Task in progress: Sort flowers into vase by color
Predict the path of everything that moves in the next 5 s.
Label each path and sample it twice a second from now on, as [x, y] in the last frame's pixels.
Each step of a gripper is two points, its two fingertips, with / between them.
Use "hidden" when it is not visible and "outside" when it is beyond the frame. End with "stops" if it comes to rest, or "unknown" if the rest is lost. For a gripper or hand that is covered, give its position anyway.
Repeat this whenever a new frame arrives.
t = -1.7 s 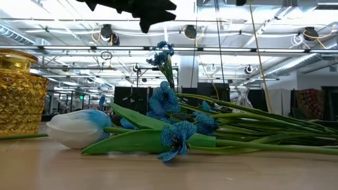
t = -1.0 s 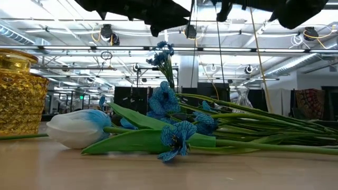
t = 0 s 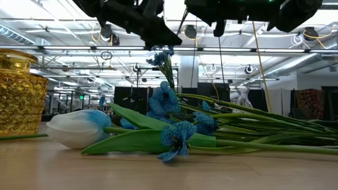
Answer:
blue flower bunch: [186, 12] [185, 11] [185, 11] [188, 11] [192, 14] [195, 29] [194, 42] [192, 48] [191, 54] [190, 59] [189, 64]
robot's left gripper: [180, 43]/[180, 43] [171, 46]/[171, 45] [172, 48]/[172, 47] [173, 51]/[173, 51] [158, 60]/[160, 58] [134, 54]/[133, 53] [130, 60]/[130, 60] [132, 58]/[132, 58] [136, 55]/[136, 54] stops
robot's right gripper: [185, 2]/[187, 8] [188, 5]/[191, 14] [188, 5]/[192, 16] [189, 12]/[189, 13] [190, 17]/[190, 17] [194, 40]/[194, 40] [191, 57]/[191, 57] [191, 59]/[191, 60] [189, 61]/[192, 64] [177, 65]/[183, 71] [181, 64]/[189, 71]

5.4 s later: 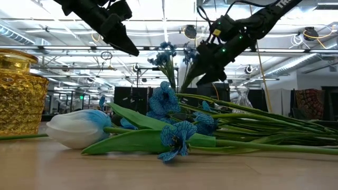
blue flower bunch: [224, 125] [224, 125] [224, 125] [224, 125] [224, 125] [226, 125] [230, 124] [248, 95] [277, 8] [236, 3] [211, 6]
white and blue tulip: [156, 135] [156, 135] [156, 135] [156, 135] [156, 135] [157, 135] [160, 135] [181, 132] [224, 128] stops
robot's left gripper: [137, 54]/[137, 53] [136, 54]/[136, 53] [140, 50]/[139, 46] [140, 47]/[139, 44] [140, 47]/[139, 43] [140, 47]/[138, 43] [140, 47]/[138, 43] [140, 47]/[139, 43] [140, 48]/[139, 46] [158, 8]/[157, 0] outside
robot's right gripper: [189, 77]/[196, 84] [204, 67]/[211, 74] [235, 43]/[239, 54] [273, 20]/[268, 40] [322, 21]/[295, 49] [265, 92]/[249, 104] [258, 140]/[246, 141] [253, 96]/[252, 97] outside outside outside

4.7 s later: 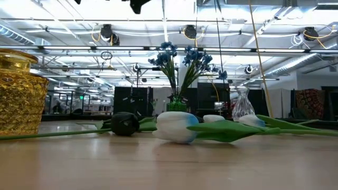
blue flower bunch: [218, 4] [206, 8] [205, 9] [206, 9] [194, 10] [178, 11] [172, 24] [169, 35] [169, 42] [169, 47] [168, 55]
robot's left gripper: outside outside outside outside outside [178, 8]/[178, 7] [171, 39]/[171, 38] [173, 56]/[173, 55] [173, 62]/[174, 62] [171, 68]/[174, 68] [162, 71]/[166, 70]
robot's right gripper: outside outside outside outside outside outside outside/[222, 3] outside/[221, 5] stops

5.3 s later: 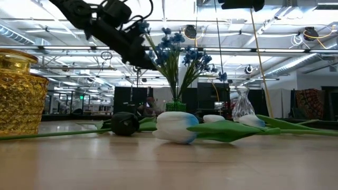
amber glass vase: [16, 93] [16, 93] [16, 93] [16, 93] [16, 93] [16, 93] [16, 93] [24, 93] [23, 94] [19, 94] [18, 94]
robot's left gripper: [151, 67]/[154, 67] [125, 65]/[126, 64] [128, 62]/[127, 59] [139, 56]/[134, 51] [139, 86]/[133, 85] [122, 88]/[111, 86] [122, 88]/[110, 89] [123, 107]/[111, 109] [113, 99]/[99, 101] [106, 96]/[91, 98] [110, 57]/[95, 56]
robot's right gripper: [219, 2]/[222, 8] [220, 5]/[223, 11] [226, 19]/[229, 24] [224, 40]/[226, 45] [226, 45]/[228, 51] [230, 33]/[232, 43] [226, 38]/[229, 48] stops

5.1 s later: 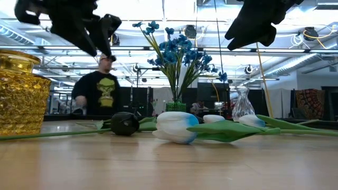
black tulip: [116, 125] [116, 125] [116, 125] [120, 124] [124, 123] [132, 75] [136, 25] [122, 16] [124, 9] [145, 7] [172, 7]
robot's left gripper: [110, 56]/[96, 57] [101, 90]/[89, 90] [99, 106]/[87, 106] [101, 127]/[88, 129] [99, 126]/[99, 126] [102, 91]/[101, 91] [132, 25]/[132, 25] outside outside outside outside
robot's right gripper: [226, 39]/[229, 49] [226, 39]/[228, 48] [226, 38]/[228, 48] [225, 38]/[228, 48] [225, 38]/[228, 48] [225, 38]/[228, 48] [223, 36]/[226, 46] [201, 16]/[204, 28] [186, 2]/[189, 13] [185, 4]/[189, 14] outside/[197, 4]

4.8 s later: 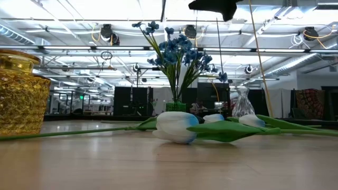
black tulip: [164, 6] [183, 7] [196, 9] [202, 10] [203, 11] [203, 11] [203, 11] [211, 12] [233, 13] [240, 15] [242, 22]
robot's left gripper: outside outside outside outside outside outside outside outside outside outside [171, 17]/[171, 14]
robot's right gripper: outside/[190, 6] outside/[200, 1] outside outside outside outside outside outside outside outside [241, 19]/[241, 19]

